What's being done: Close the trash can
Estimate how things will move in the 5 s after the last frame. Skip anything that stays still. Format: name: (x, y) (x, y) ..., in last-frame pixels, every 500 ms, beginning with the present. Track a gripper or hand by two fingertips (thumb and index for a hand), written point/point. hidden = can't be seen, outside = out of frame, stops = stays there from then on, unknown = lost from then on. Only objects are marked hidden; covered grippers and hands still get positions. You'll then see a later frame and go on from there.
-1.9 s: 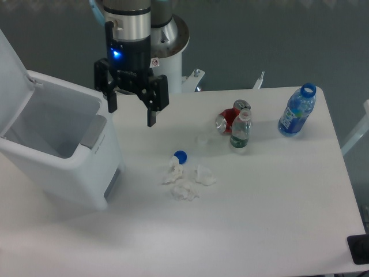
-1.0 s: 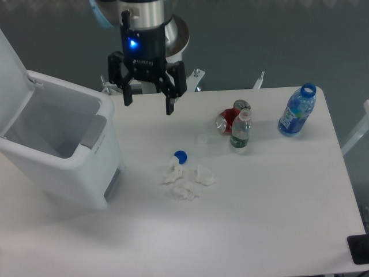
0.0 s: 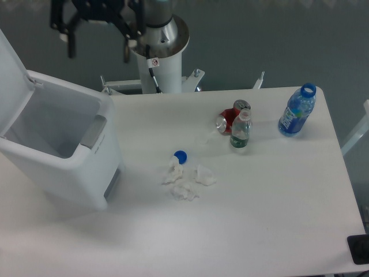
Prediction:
gripper: (122, 60)/(71, 56) (82, 47)/(29, 36) (37, 39)/outside (11, 34)/outside outside outside outside outside outside outside outside

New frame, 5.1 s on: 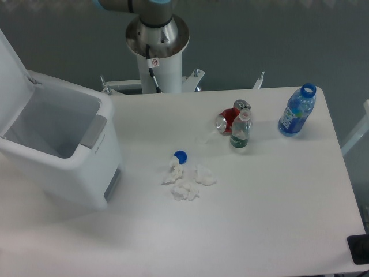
white trash can: (61, 140) (61, 140) (62, 138) (70, 142) (76, 145) stops
white trash can lid: (12, 83) (12, 82) (13, 81) (20, 85) (25, 87) (25, 87) (25, 87) (26, 88) (29, 90) (35, 94) (45, 99)
human hand: outside (98, 230)/(114, 208) (91, 204)/(108, 192) outside outside outside outside outside outside outside outside
gripper: outside outside outside outside outside outside outside outside outside (15, 79)/outside (45, 89)/outside

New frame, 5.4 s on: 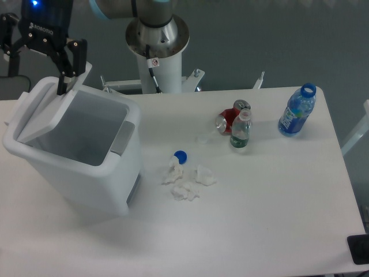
white trash can lid: (54, 104) (57, 108) (61, 112) (63, 115) (67, 118) (69, 120) (70, 123) stops
gripper: (60, 93)/(14, 76) (76, 97)/(31, 83) (82, 104)/(37, 91) (91, 112)/(47, 101) (103, 120)/(60, 110) (104, 125)/(63, 114) (106, 132)/(66, 121) (109, 137)/(70, 126) (110, 139)/(70, 126) stops

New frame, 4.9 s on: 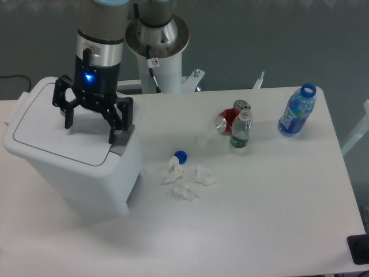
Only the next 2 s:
gripper: (111, 141)/(71, 127) (112, 141)/(72, 127) (108, 135)/(67, 121) (140, 126)/(96, 115) (214, 132)/(172, 124)

